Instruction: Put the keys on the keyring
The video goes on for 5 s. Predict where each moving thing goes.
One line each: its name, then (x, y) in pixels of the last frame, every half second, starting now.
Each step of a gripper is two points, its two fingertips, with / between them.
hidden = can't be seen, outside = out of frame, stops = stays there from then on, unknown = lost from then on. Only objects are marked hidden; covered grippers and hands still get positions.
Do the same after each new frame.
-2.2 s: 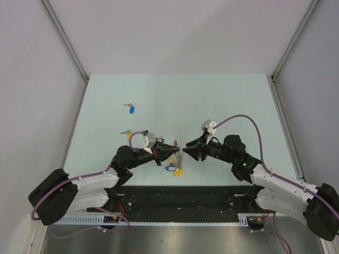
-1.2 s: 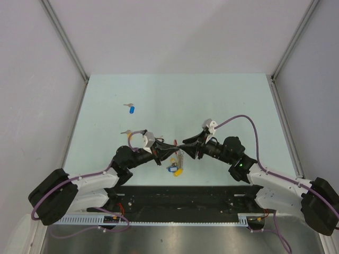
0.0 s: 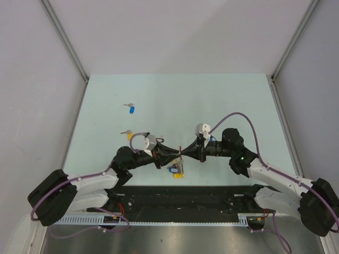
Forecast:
robot's left gripper: (180, 152)/(180, 154) (177, 150)/(179, 155) (181, 152)/(182, 156) (182, 155)/(182, 157) (182, 155)/(182, 156) (182, 155)/(182, 155) (178, 153)/(178, 153) (174, 150)/(174, 150) (171, 148)/(171, 148) stops
robot's right gripper: (181, 152)/(181, 152) (182, 152)/(182, 152) (183, 153)/(183, 153) (183, 153)/(183, 153) (183, 153)/(183, 153) (183, 152)/(183, 149) (199, 133)/(204, 130) (207, 143)/(213, 141) (204, 141)/(208, 138) (207, 144)/(210, 140) (210, 144)/(212, 141)

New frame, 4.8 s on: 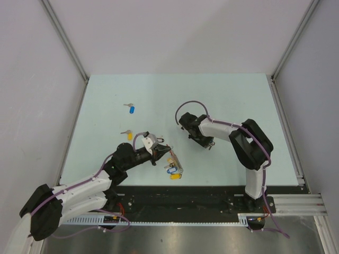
red-handled metal keyring holder with tags: (175, 162) (175, 162) (175, 162) (174, 163) (175, 164) (176, 165) (181, 164) (181, 167) stops
key with blue tag: (211, 144) (212, 143) (210, 142) (205, 139) (197, 144) (190, 152) (190, 156) (188, 160) (187, 163) stops
robot's left gripper: (170, 148)/(170, 148) (171, 148)/(171, 148) (171, 149)/(171, 149) (171, 151)/(171, 151) (173, 152)/(173, 152) (177, 158)/(177, 158) (182, 155)/(182, 155) (182, 158)/(182, 158) stops
robot's right gripper: (209, 144)/(211, 141) (210, 142)/(211, 140) (210, 141)/(210, 141) (204, 133)/(204, 133) (196, 141)/(196, 141) (191, 148)/(191, 148) (191, 151)/(191, 151) (189, 155)/(189, 155) (188, 158)/(188, 158) stops

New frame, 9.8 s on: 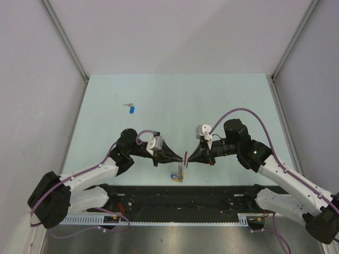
red-handled metal keyring holder with tags: (182, 168) (182, 168) (182, 168) (182, 168) (182, 168) (182, 169) (182, 168) (180, 164) (169, 154) (157, 155) (152, 156)
key with blue tag: (187, 164) (187, 164) (188, 164) (188, 164) (188, 164) (188, 166) (187, 165) (188, 164) (195, 159) (196, 157) (195, 156)
robot's left gripper: (182, 160)/(182, 160) (183, 159)/(183, 159) (183, 160)/(183, 160) (183, 160)/(183, 160) (183, 160)/(183, 160) (183, 161)/(183, 161) (183, 160)/(183, 160) (183, 156)/(183, 156) (168, 143)/(168, 143) (154, 143)/(154, 143) (148, 145)/(148, 145)
robot's right gripper: (188, 160)/(188, 160) (188, 160)/(188, 160) (188, 160)/(188, 160) (188, 160)/(188, 160) (188, 160)/(188, 160) (188, 160)/(188, 160) (187, 160)/(187, 160) (187, 159)/(187, 159) (195, 153)/(195, 153) (194, 152)/(194, 152) (190, 146)/(190, 146)

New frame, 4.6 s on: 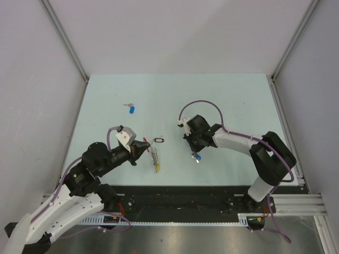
red-handled metal keyring holder with tags: (153, 156) (152, 156) (151, 156) (150, 156) (151, 155) (151, 156) (153, 154) (158, 152) (172, 148) (174, 152) (177, 158)
key with blue tag: (196, 157) (195, 156) (195, 155) (194, 153) (194, 154) (194, 153) (192, 144) (189, 134) (189, 140) (185, 145) (183, 149)
robot's left gripper: (150, 144)/(150, 144) (148, 145)/(148, 145) (146, 144)/(146, 144) (146, 144)/(146, 144) (146, 145)/(146, 145) (147, 145)/(147, 145) (149, 146)/(149, 146) (156, 140)/(156, 140) (169, 136)/(169, 136) (175, 143)/(175, 143) (177, 147)/(177, 147)
robot's right gripper: (192, 149)/(192, 149) (188, 146)/(191, 144) (187, 146)/(193, 144) (189, 148)/(192, 147) (191, 150)/(192, 149) (192, 149)/(192, 149) (189, 139)/(189, 139) (192, 130)/(192, 130) (190, 135)/(190, 135) (185, 143)/(185, 143) (183, 147)/(183, 147)

